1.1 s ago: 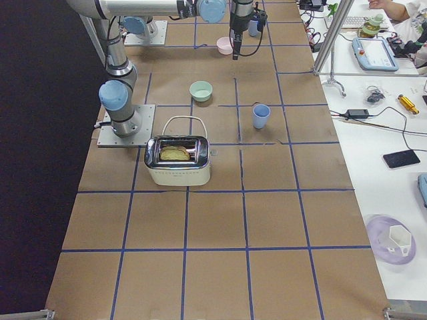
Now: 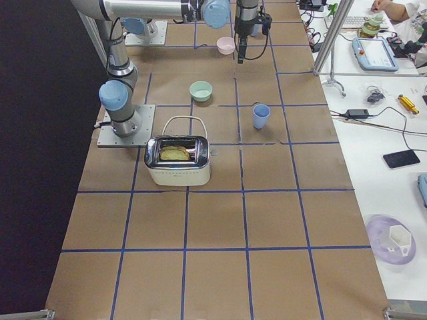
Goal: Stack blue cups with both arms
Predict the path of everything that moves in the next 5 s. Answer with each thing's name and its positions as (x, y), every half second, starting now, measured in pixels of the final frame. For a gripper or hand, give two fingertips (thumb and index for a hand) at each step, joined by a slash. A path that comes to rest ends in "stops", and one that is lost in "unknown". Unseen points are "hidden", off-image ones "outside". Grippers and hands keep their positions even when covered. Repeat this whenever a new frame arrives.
blue cup: (261, 116) (261, 116) (261, 116) (261, 116) (261, 116) (261, 116) (262, 108) (260, 99) (256, 88) (252, 77) (256, 70)
right gripper (near arm): (240, 63)/(240, 59) (250, 84)/(249, 79) (259, 104)/(258, 99) (264, 117)/(262, 111) (264, 122)/(263, 117) (265, 127)/(263, 122) (266, 115)/(265, 111) (265, 103)/(263, 99) (261, 92)/(260, 88) (257, 81)/(256, 77) (260, 74)/(259, 70)

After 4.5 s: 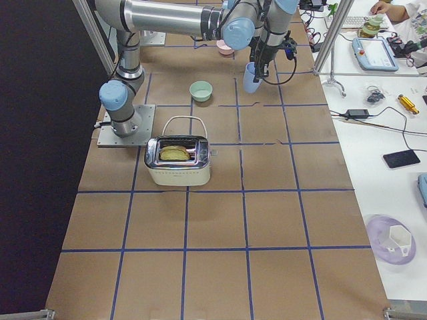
blue cup: (252, 78) (256, 71) (260, 63) (264, 55) (264, 43) (262, 43) (259, 48) (259, 52) (258, 56) stops
right gripper (near arm): (257, 81)/(256, 77) (260, 74)/(259, 70) (262, 67)/(262, 63) (265, 59)/(265, 55) (263, 45)/(263, 42) (262, 45)/(262, 41) (260, 48)/(260, 44) (259, 46)/(259, 43) (258, 44)/(258, 41) (246, 52)/(246, 48) (236, 59)/(236, 55)
human hand: (375, 13)/(371, 11) (375, 13)/(371, 11) (375, 13)/(371, 11) (375, 13)/(371, 11) (375, 13)/(371, 11) (372, 12)/(367, 8) (369, 10)/(362, 5) (369, 12)/(362, 7) (368, 13)/(362, 8) (375, 12)/(369, 9) (380, 11)/(374, 10)

